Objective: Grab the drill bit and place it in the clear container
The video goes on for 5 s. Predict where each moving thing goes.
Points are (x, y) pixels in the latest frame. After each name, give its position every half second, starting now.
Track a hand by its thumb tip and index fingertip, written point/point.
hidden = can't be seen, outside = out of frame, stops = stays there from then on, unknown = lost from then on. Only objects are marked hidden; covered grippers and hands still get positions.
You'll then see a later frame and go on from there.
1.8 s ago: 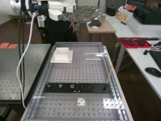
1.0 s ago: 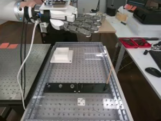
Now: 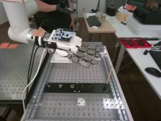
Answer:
white and grey robot hand: (89, 48)/(102, 50) (90, 70)/(101, 72) (93, 77)/(99, 77) (96, 80)/(100, 79) (98, 82)/(102, 80) (97, 83)/(102, 82) (97, 84)/(101, 83) (97, 84)/(101, 83) stops
human hand in black glove on the left: (70, 11)/(74, 12) (72, 17)/(76, 19) (74, 19)/(77, 21) (75, 20)/(78, 22) (75, 21)/(79, 23) stops

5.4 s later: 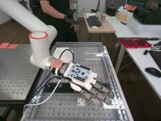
white and grey robot hand: (98, 84)/(102, 82) (97, 84)/(101, 83) (97, 85)/(100, 84) (98, 84)/(101, 84) (99, 80)/(102, 80) (101, 66)/(104, 64) (101, 41)/(107, 38) (102, 34)/(107, 31) (100, 42)/(105, 41) (99, 49)/(104, 48) (98, 47)/(105, 46)
human hand in black glove on the left: (76, 21)/(80, 24) (76, 22)/(80, 24) (77, 22)/(80, 24) (77, 21)/(80, 23) (76, 19)/(80, 20) (76, 11)/(80, 11) (76, 6)/(80, 6) (77, 8)/(81, 8) (77, 13)/(80, 13) (76, 15)/(80, 15) (76, 13)/(80, 14)
bare human hand on the right: (71, 27)/(74, 32) (71, 27)/(74, 32) (71, 27)/(74, 32) (71, 27)/(74, 32) (71, 27)/(75, 32) (71, 26)/(75, 31) (71, 21)/(74, 25) outside (70, 27)/(74, 31) (71, 27)/(74, 31) (72, 26)/(75, 31)

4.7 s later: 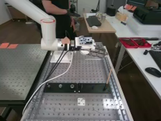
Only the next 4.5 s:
white and grey robot hand: (98, 50)/(104, 50) (98, 46)/(105, 44) (97, 37)/(107, 34) (95, 27)/(106, 23) (93, 21)/(105, 17) (92, 20)/(104, 16) (92, 20)/(105, 16) (92, 19)/(105, 15) (93, 18)/(105, 15) (91, 23)/(101, 22)
human hand in black glove on the left: (76, 15)/(80, 16) (76, 12)/(80, 13) (75, 7)/(79, 9) (73, 3)/(77, 4) (72, 1)/(76, 1) (71, 1)/(76, 1) (71, 1)/(76, 1) (71, 1)/(75, 1) stops
bare human hand on the right: (71, 27)/(74, 31) (73, 26)/(76, 31) (82, 23)/(86, 25) outside outside outside outside outside outside outside

